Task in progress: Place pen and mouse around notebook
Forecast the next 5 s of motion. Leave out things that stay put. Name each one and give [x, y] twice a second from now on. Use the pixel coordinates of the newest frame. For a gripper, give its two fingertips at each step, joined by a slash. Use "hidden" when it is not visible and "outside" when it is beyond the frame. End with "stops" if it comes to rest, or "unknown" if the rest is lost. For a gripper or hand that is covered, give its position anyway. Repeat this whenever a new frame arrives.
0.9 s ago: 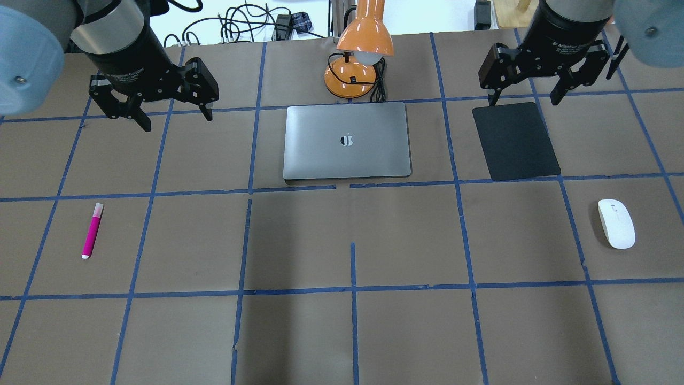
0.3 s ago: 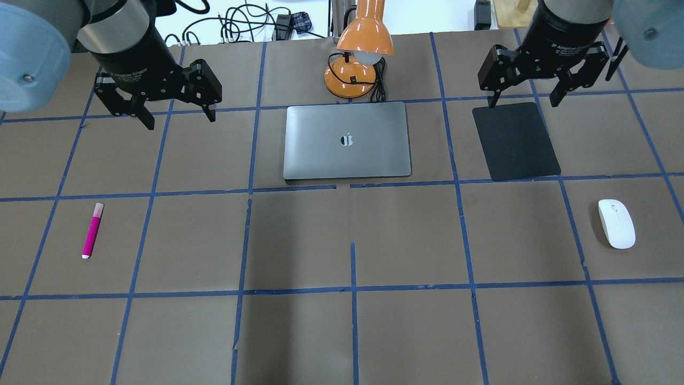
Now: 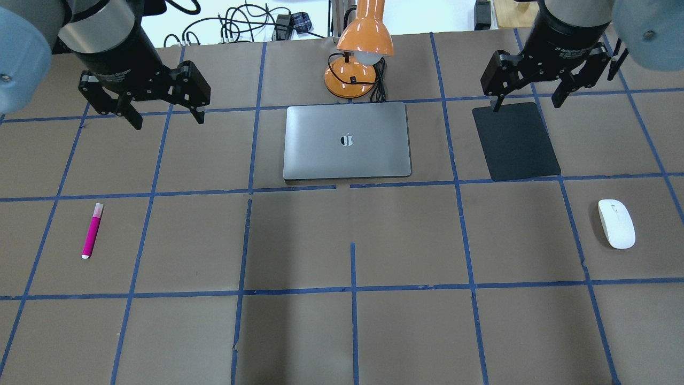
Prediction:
pink pen: [93, 231] [93, 231] [93, 231] [93, 231] [93, 231] [105, 222] [118, 214] [213, 205] [313, 229] [334, 231] [348, 232]
white computer mouse: [617, 224] [617, 224] [617, 224] [617, 224] [617, 224] [614, 185] [611, 147] [553, 110] [531, 121] [525, 128] [520, 133]
robot's left gripper: [144, 125]/[200, 120] [78, 152]/[129, 148] [61, 198]/[101, 201] [71, 227]/[106, 230] [80, 234]/[104, 235] [89, 233]/[96, 234] [118, 218]/[125, 216] [216, 207]/[222, 201] [312, 232]/[314, 225] [345, 238]/[345, 231] [350, 237]/[351, 228]
robot's right gripper: [496, 108]/[553, 104] [564, 130]/[615, 124] [609, 194]/[653, 195] [605, 219]/[646, 221] [601, 223]/[640, 224] [608, 211]/[634, 212] [595, 143]/[621, 142] [535, 110]/[559, 106] [518, 123]/[541, 120] [509, 129]/[538, 127] [500, 94]/[539, 89]

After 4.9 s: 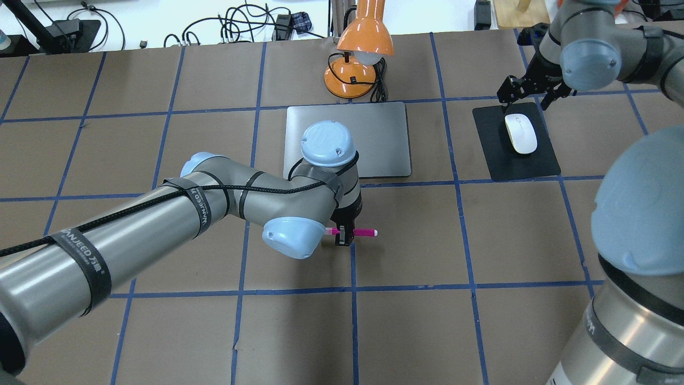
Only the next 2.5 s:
robot's left gripper: [350, 236]/[350, 229] [350, 239]/[352, 218] [311, 215]/[339, 184] [187, 164]/[242, 156] [137, 140]/[193, 140] [136, 138]/[192, 135]
robot's right gripper: [504, 105]/[541, 101] [487, 84]/[533, 77] [486, 91]/[543, 83] [484, 96]/[542, 89] [482, 97]/[539, 92] [480, 96]/[538, 92]

